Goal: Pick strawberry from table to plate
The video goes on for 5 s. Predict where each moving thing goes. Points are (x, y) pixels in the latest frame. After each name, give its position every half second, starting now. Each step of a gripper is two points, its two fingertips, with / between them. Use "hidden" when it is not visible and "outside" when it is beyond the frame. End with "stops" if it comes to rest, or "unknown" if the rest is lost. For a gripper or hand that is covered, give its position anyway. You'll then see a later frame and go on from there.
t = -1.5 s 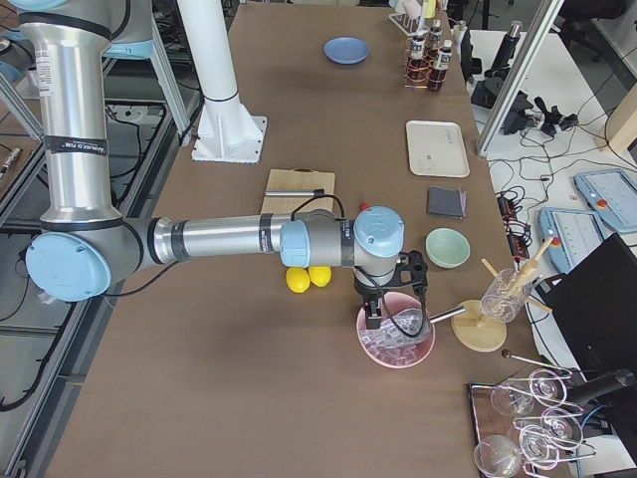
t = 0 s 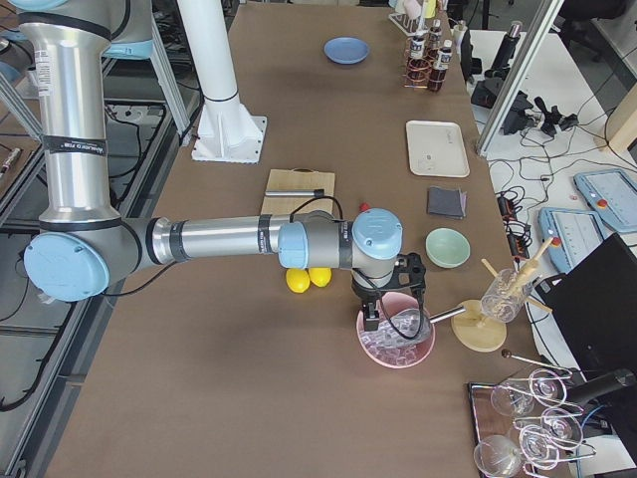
robot's right gripper: (365, 287)/(368, 323) (366, 286)/(369, 322) (367, 286)/(370, 321) (367, 286)/(370, 322) (366, 287)/(369, 322) (365, 288)/(368, 323) (365, 288)/(368, 323) (365, 288)/(368, 323) (366, 286)/(369, 322) (369, 283)/(373, 318) (372, 277)/(376, 312)

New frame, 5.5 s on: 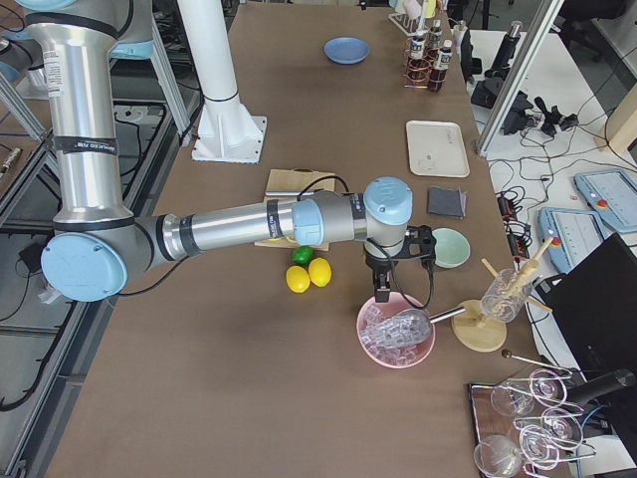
blue plate: (346, 50) (346, 50) (346, 50) (346, 50) (346, 50) (346, 50) (349, 50) (355, 50) (361, 51) (361, 63) (355, 94)
robot's left gripper: (364, 7)/(362, 13) (360, 22)/(358, 27) (355, 31)/(351, 36) (351, 35)/(348, 40) (349, 37)/(346, 43) (346, 43)/(343, 47) (345, 44)/(344, 45) (352, 37)/(352, 37) (364, 35)/(364, 35) (359, 56)/(359, 56) (350, 86)/(350, 87)
robot's right gripper: (377, 261)/(380, 295) (381, 251)/(383, 283) (383, 246)/(384, 278) (384, 244)/(386, 276) (385, 242)/(388, 273) (387, 240)/(390, 272) (386, 239)/(389, 271) (385, 236)/(388, 268) (388, 225)/(392, 255) (387, 209)/(389, 236) (382, 204)/(383, 230)

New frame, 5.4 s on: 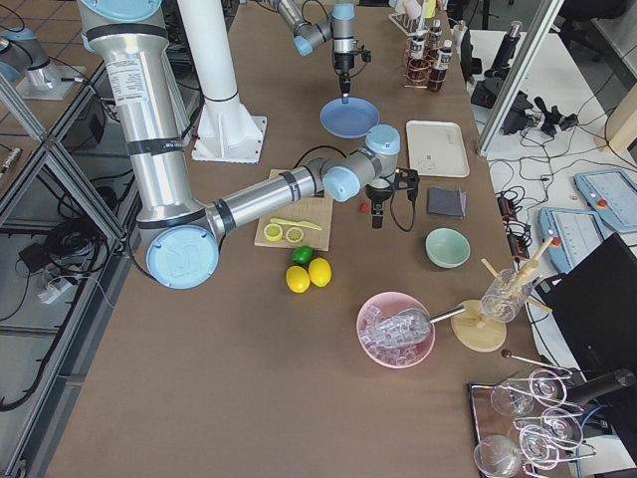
blue plate: (349, 117) (341, 127) (332, 137) stops
robot's left gripper: (343, 106)/(343, 106) (334, 119)/(335, 120) (329, 123)/(329, 123) (328, 121)/(328, 124) (339, 110)/(341, 116) (344, 106)/(345, 112) (344, 106)/(346, 111) (344, 105)/(346, 111) (355, 93)/(355, 98) (366, 63)/(363, 70) (374, 32)/(370, 39)
robot's right gripper: (377, 202)/(376, 226) (371, 190)/(369, 213) (369, 192)/(368, 214) (372, 191)/(371, 212) (373, 194)/(372, 215) (367, 196)/(367, 216) (366, 197)/(365, 215) (367, 202)/(367, 209) (371, 187)/(371, 194) (363, 163)/(363, 170) (348, 142)/(348, 149)

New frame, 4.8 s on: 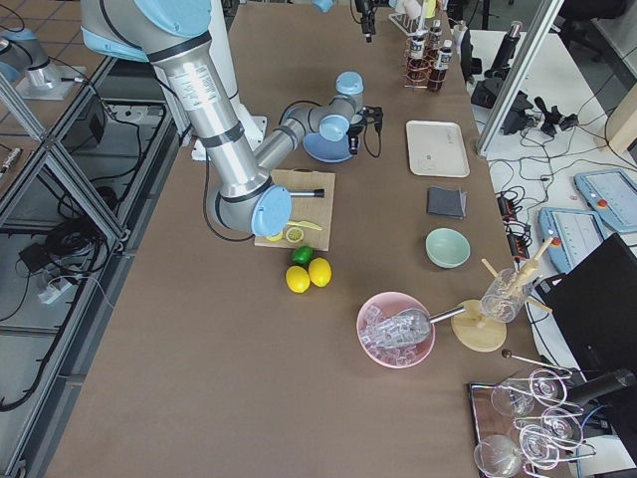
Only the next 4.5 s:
robot's left gripper: (372, 39)/(368, 46) (373, 25)/(369, 33) (371, 21)/(367, 29) (369, 21)/(365, 29) (368, 20)/(364, 29) (364, 7)/(357, 18) outside/(351, 9) outside/(350, 6) outside/(351, 1) outside/(350, 1)
robot's right gripper: (354, 147)/(354, 154) (333, 138)/(333, 145) (326, 140)/(326, 146) (327, 140)/(328, 148) (335, 130)/(335, 148) (352, 144)/(353, 163) (372, 202)/(378, 226) (371, 272)/(379, 304) (360, 304)/(364, 341) (361, 304)/(364, 341)

